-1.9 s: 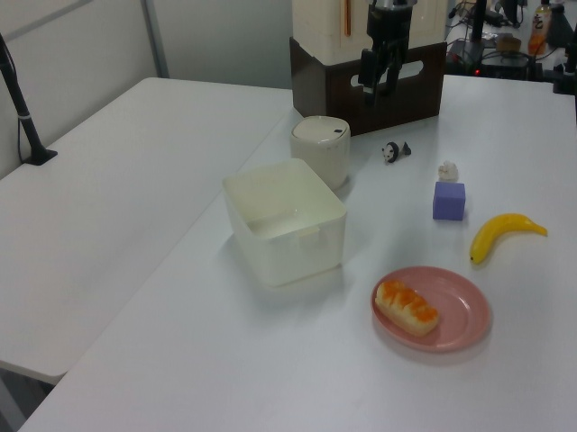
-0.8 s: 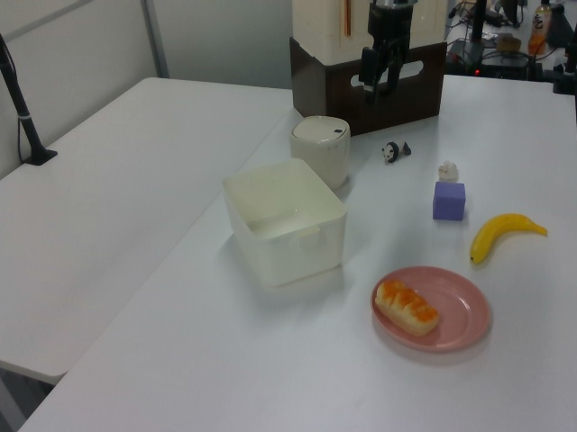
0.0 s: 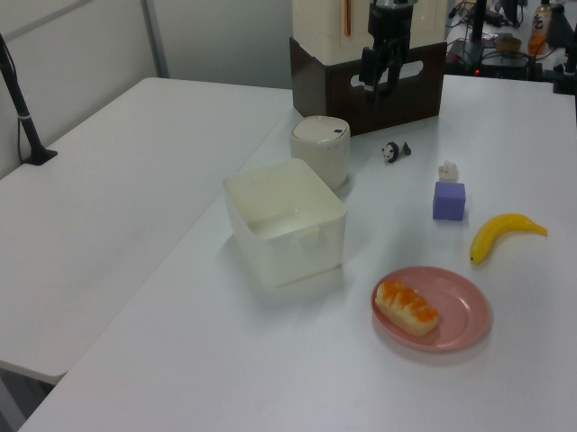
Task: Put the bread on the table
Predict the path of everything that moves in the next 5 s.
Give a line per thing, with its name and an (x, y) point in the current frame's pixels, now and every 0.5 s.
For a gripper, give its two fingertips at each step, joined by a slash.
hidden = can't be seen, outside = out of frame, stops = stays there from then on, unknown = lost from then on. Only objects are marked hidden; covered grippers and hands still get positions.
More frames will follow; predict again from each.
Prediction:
gripper: (392, 87)/(371, 102) (392, 86)/(371, 102) (392, 86)/(371, 102) (382, 114)/(367, 134) (391, 161)/(379, 186) (405, 200)/(395, 229) (400, 244)/(388, 274) (417, 270)/(406, 302) (420, 277)/(409, 309) (420, 285)/(408, 317) (419, 292)/(409, 319)

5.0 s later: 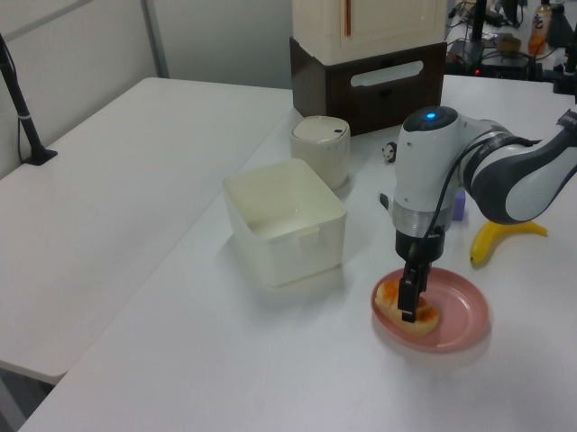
bread roll with orange top: (407, 308) (407, 305) (404, 302) (382, 271) (366, 224) (370, 194) (380, 179) (387, 170) (391, 172) (402, 191) (404, 198)
pink plate: (431, 308) (430, 306) (428, 303) (414, 300) stops
white rectangular plastic bin: (285, 221) (285, 221) (285, 221) (285, 221) (277, 212) (274, 206) stops
gripper: (420, 290)/(409, 320) (416, 298)/(409, 317) (412, 298)/(407, 311) (392, 274)/(385, 285) (371, 215)/(361, 224) (377, 188)/(367, 196) (390, 175)/(381, 183) (395, 163)/(387, 171) (400, 166)/(392, 174) (401, 157)/(386, 171) (395, 139)/(376, 155)

